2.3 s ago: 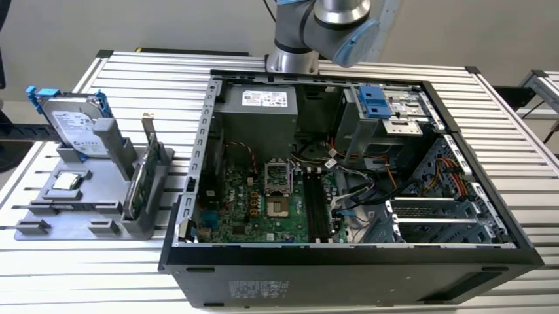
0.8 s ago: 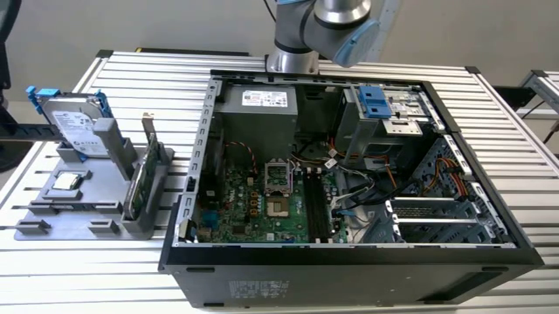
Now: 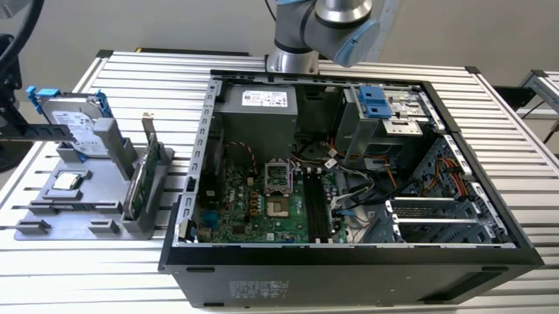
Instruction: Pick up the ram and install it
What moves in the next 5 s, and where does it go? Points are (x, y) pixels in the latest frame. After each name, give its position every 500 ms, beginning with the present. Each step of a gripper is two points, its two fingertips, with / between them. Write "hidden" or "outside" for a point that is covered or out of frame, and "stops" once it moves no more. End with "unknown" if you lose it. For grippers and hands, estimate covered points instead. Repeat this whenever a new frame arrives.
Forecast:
RAM stick: (14, 133) (19, 133) (24, 133) (30, 133) (34, 133) (37, 133) (41, 133) (45, 133) (49, 133) (52, 133) (55, 133)
gripper: (19, 136)/(19, 136) (25, 136)/(25, 136) (30, 136)/(30, 136) (35, 136)/(35, 136) (39, 136)/(39, 136) (43, 136)/(43, 136) (46, 136)/(46, 136) (50, 136)/(50, 136) (54, 136)/(54, 136) (57, 136)/(57, 136) (61, 136)/(61, 136)

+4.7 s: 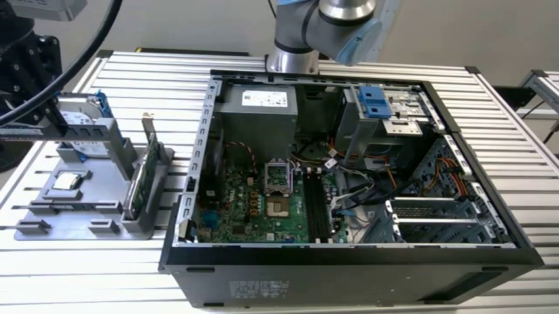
RAM stick: (53, 133) (57, 133) (61, 133) (65, 133) (70, 133) (74, 133) (79, 133) (83, 133) (87, 133) (91, 133) (95, 133)
gripper: (59, 136)/(59, 136) (62, 136)/(62, 136) (67, 136)/(67, 136) (72, 136)/(72, 136) (77, 136)/(77, 136) (81, 136)/(81, 136) (86, 136)/(86, 136) (90, 136)/(90, 136) (94, 136)/(94, 136) (98, 136)/(98, 136) (102, 136)/(102, 136)

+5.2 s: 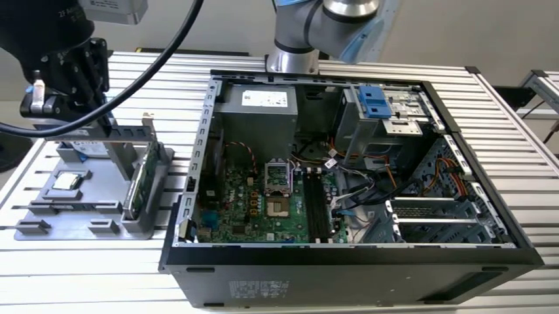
RAM stick: (97, 133) (101, 133) (104, 133) (108, 133) (113, 133) (117, 133) (121, 133) (125, 133) (129, 133) (132, 133) (135, 133)
gripper: (103, 136)/(103, 136) (107, 136)/(107, 136) (111, 136)/(111, 136) (116, 136)/(116, 136) (120, 136)/(120, 136) (124, 136)/(124, 136) (128, 136)/(128, 136) (132, 136)/(132, 136) (135, 136)/(135, 136) (139, 136)/(139, 136) (142, 136)/(142, 136)

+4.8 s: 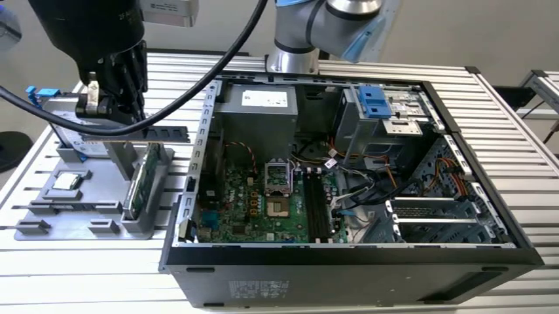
RAM stick: (134, 133) (137, 133) (141, 133) (144, 133) (147, 133) (151, 133) (155, 133) (161, 133) (168, 133) (174, 133) (179, 134)
gripper: (141, 136)/(141, 136) (145, 136)/(145, 136) (148, 136)/(148, 136) (151, 136)/(151, 136) (155, 136)/(155, 136) (158, 136)/(158, 136) (162, 136)/(162, 136) (168, 136)/(168, 136) (175, 136)/(175, 136) (182, 136)/(182, 136) (188, 136)/(188, 136)

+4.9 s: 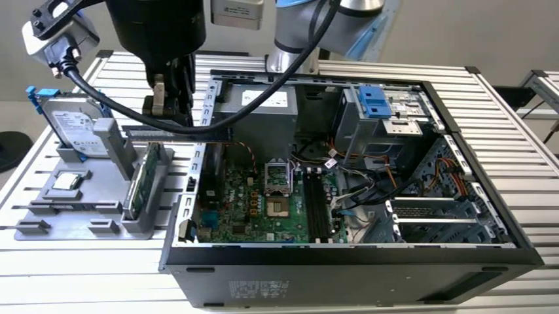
RAM stick: (178, 133) (183, 134) (188, 134) (193, 134) (197, 134) (201, 134) (206, 134) (211, 134) (215, 134) (220, 134) (225, 134)
gripper: (187, 136)/(187, 136) (192, 136)/(192, 136) (196, 136)/(196, 136) (200, 136)/(200, 136) (204, 136)/(204, 136) (207, 136)/(207, 136) (213, 136)/(213, 136) (218, 136)/(218, 136) (222, 136)/(222, 136) (226, 136)/(226, 136) (232, 136)/(232, 136)

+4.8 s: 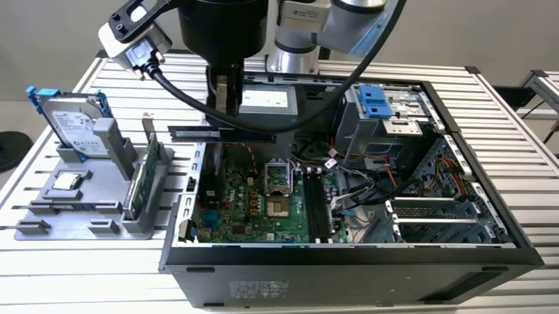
RAM stick: (223, 134) (228, 135) (234, 135) (239, 135) (245, 135) (250, 135) (255, 135) (260, 135) (265, 135) (270, 135) (274, 135)
gripper: (230, 136)/(230, 136) (235, 136)/(235, 136) (241, 136)/(241, 136) (247, 136)/(247, 136) (253, 136)/(253, 136) (258, 136)/(258, 136) (263, 136)/(263, 136) (268, 136)/(268, 136) (273, 136)/(273, 136) (277, 136)/(277, 136) (282, 136)/(282, 136)

